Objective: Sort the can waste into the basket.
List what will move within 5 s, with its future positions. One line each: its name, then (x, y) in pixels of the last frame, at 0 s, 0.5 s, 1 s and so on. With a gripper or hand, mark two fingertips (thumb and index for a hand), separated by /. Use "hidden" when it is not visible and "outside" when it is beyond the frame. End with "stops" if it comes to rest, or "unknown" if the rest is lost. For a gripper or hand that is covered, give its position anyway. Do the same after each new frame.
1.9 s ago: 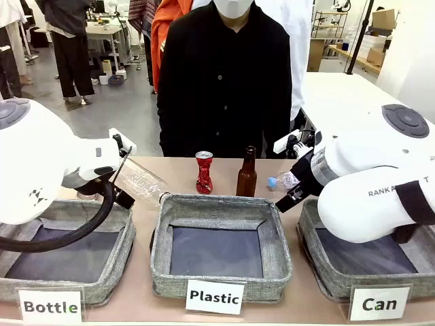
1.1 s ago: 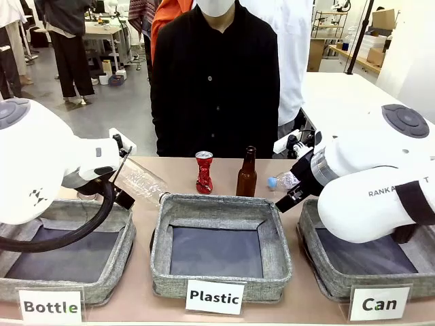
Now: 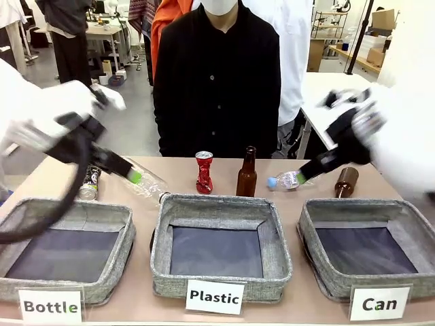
small plastic bottle with blue cap: (294, 180) (294, 180) (294, 180) (294, 180) (294, 180) (294, 180) (295, 179) (299, 173) (281, 182) (232, 225) (232, 240)
hand on the right: outside outside outside outside (242, 153)/(249, 158) (264, 155)/(270, 159) (286, 164)/(295, 170) (291, 164)/(300, 170) (283, 175)/(292, 187) (232, 214)/(230, 230) (251, 173)/(254, 181)
robot's left gripper: (137, 179)/(114, 169) outside outside outside outside (13, 148)/outside (27, 151)/(5, 167) (69, 154)/(42, 168) (91, 168)/(63, 178) (99, 182)/(71, 190) (98, 182)/(77, 187)
robot's right gripper: (331, 166)/(304, 175) outside/(434, 131) outside outside outside stops

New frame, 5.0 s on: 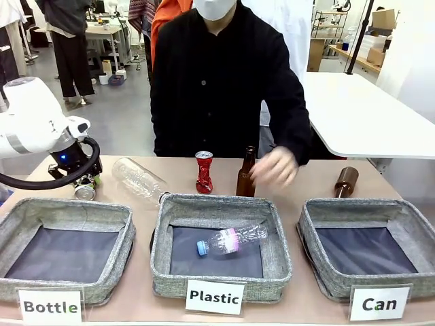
black Pepsi can: (87, 183) (83, 181) (50, 175) (26, 172) (33, 184) (181, 177) (259, 188) (312, 205) (364, 223) (384, 240) (384, 250)
hand on the right: (251, 173)/(254, 181) (249, 149)/(255, 156) outside outside (243, 154)/(250, 158) (294, 159)/(303, 166) outside outside outside outside (224, 125)/(224, 133)
robot's left gripper: (98, 182)/(77, 187) (93, 182)/(83, 185) (73, 155)/(62, 157) (23, 194)/(20, 191) (21, 198)/(18, 195) (179, 183)/(174, 175) (357, 195)/(346, 185) (429, 238)/(415, 225) (412, 232)/(386, 201) (411, 219)/(386, 190) (391, 200)/(364, 173)

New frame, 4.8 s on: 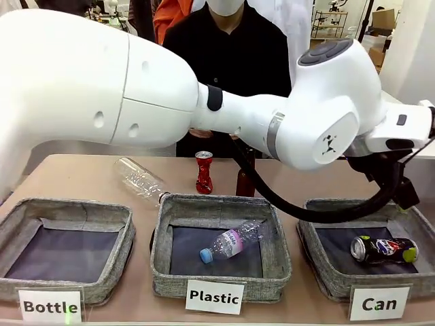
brown glass bottle: hidden (97, 156) (94, 195) (91, 246) stops
brown glass bottle: (247, 177) (247, 177) (247, 177) (247, 177) (247, 177) (247, 177) (247, 177) (247, 177) (247, 177) (248, 174) (244, 156)
hand on the left: (208, 124)/(211, 134) (139, 140)/(120, 153) (108, 181)/(79, 198) (106, 215)/(78, 234) (118, 158)/(107, 165) outside outside outside outside outside outside
hand on the right: (228, 127)/(230, 135) (219, 123)/(216, 130) (220, 120)/(215, 128) (223, 120)/(219, 128) (212, 125)/(208, 131) (200, 126)/(196, 131) (196, 124)/(192, 129) (205, 125)/(202, 130) (227, 144)/(234, 154) (239, 170)/(259, 184) (237, 158)/(247, 171)
robot's left gripper: (404, 207)/(377, 178) (354, 200)/(329, 174) (236, 194)/(222, 169) (240, 195)/(228, 169) (215, 183)/(206, 162) (98, 155)/(98, 159) outside outside/(11, 167) outside/(7, 168) (49, 128)/(56, 148) (152, 143)/(144, 150)
robot's right gripper: outside outside outside outside outside (419, 167)/(427, 116) (369, 178)/(371, 129) (371, 176)/(374, 126) stops

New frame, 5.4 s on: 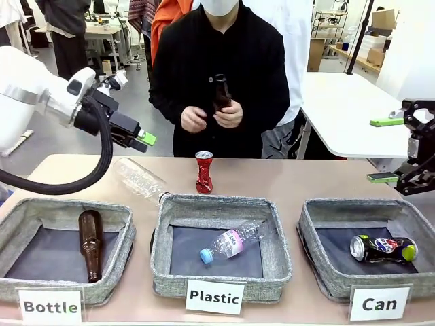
brown glass bottle: (223, 103) (187, 109) (123, 158) (69, 230) (67, 243) stops
hand on the left: (205, 115)/(205, 125) (191, 109)/(186, 124) (139, 150)/(114, 164) (80, 213)/(55, 221) (102, 184)/(92, 194) (150, 127)/(143, 134) outside outside (180, 143)/(175, 146) (173, 156)/(162, 163) (160, 177)/(142, 192)
hand on the right: (228, 101)/(221, 110) (212, 96)/(204, 108) (209, 98)/(199, 108) (211, 98)/(201, 112) (207, 100)/(197, 114) (200, 103)/(190, 115) (194, 104)/(186, 114) (194, 104)/(186, 113) (202, 103)/(194, 113) (210, 103)/(202, 112) (215, 103)/(207, 112)
robot's left gripper: (153, 142)/(146, 148) (135, 109)/(137, 118) outside/(12, 119) outside (13, 107)/(22, 121) outside (67, 108)/(61, 119) (155, 143)/(140, 137) (154, 142)/(140, 136) (153, 150)/(156, 143) (13, 98)/(21, 97)

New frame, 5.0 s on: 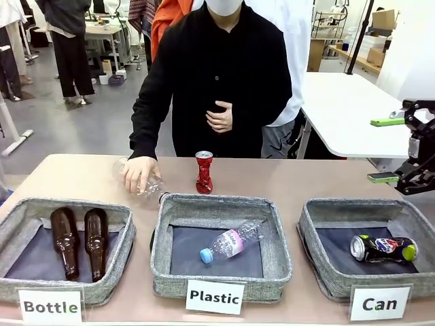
small plastic bottle with blue cap: (232, 242) (232, 242) (232, 242) (248, 244) (254, 245) stops
large clear plastic bottle: (141, 181) (152, 152) (211, 186) (215, 220) (216, 236) (215, 239) stops
hand on the left: (160, 177)/(142, 192) (169, 146)/(157, 161) (224, 177)/(210, 198) (229, 198)/(217, 211) (207, 182)/(199, 190) (176, 150)/(171, 156) outside outside outside outside outside
hand on the right: (215, 103)/(207, 112) (217, 105)/(208, 114) (218, 106)/(209, 116) (219, 106)/(209, 118) (217, 106)/(207, 117) (211, 104)/(202, 114) (202, 103)/(194, 113) (200, 103)/(192, 112) (205, 103)/(197, 111) (217, 123)/(216, 131) (229, 153)/(239, 160)
robot's left gripper: (13, 98)/(21, 97) outside outside (86, 102)/(79, 105) (36, 122)/(43, 119) outside/(15, 137) (108, 134)/(113, 128) (174, 166)/(174, 155) (183, 165)/(180, 153) (187, 173)/(187, 160) (195, 181)/(196, 168)

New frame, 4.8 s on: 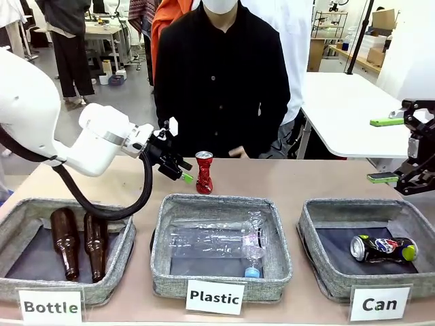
crushed red can: (204, 173) (204, 173) (204, 173) (205, 173) (204, 171) (195, 159) (154, 142) (83, 145) (49, 167) (78, 164) (196, 164)
brown glass bottle: (97, 244) (91, 246) (89, 246) (86, 247) (86, 247) (88, 246) (92, 245) stops
robot's left gripper: (192, 180)/(192, 168) (200, 181)/(201, 169) (208, 179)/(208, 168) (215, 177)/(216, 172) (216, 174)/(217, 172) (215, 164)/(215, 164) (183, 135)/(183, 135) (96, 145)/(96, 145) (79, 187)/(79, 187) (74, 177)/(74, 177) (200, 154)/(200, 154)
robot's right gripper: (371, 176)/(374, 126) (371, 176)/(374, 126) (371, 176)/(374, 126) (371, 176)/(374, 126) (371, 176)/(374, 126) (371, 176)/(374, 126) (372, 176)/(374, 126) (371, 176)/(374, 126) (372, 176)/(374, 126) (371, 176)/(374, 126) (412, 190)/(403, 145)

